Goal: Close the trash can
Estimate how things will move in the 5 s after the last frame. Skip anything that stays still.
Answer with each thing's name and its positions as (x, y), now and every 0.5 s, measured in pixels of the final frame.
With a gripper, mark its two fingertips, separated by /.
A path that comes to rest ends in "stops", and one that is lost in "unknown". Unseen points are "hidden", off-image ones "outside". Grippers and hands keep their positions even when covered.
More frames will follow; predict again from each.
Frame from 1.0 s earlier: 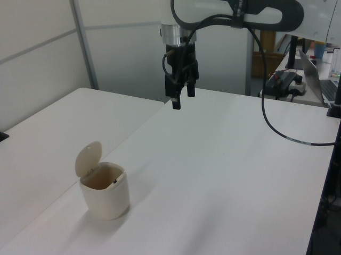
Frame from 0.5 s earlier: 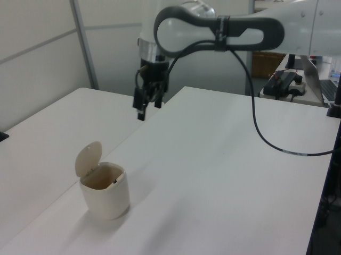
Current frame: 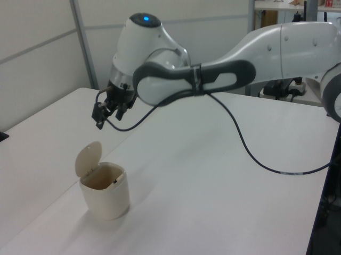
gripper: (119, 118)/(100, 127) (97, 130)/(90, 133) (88, 139)/(88, 140) (87, 141)/(87, 141) (90, 147)/(90, 147) (95, 159)/(95, 159) (112, 164)/(111, 164) (117, 163)/(116, 163) (117, 149)/(114, 151) (152, 132)/(138, 141) (199, 109)/(185, 125)

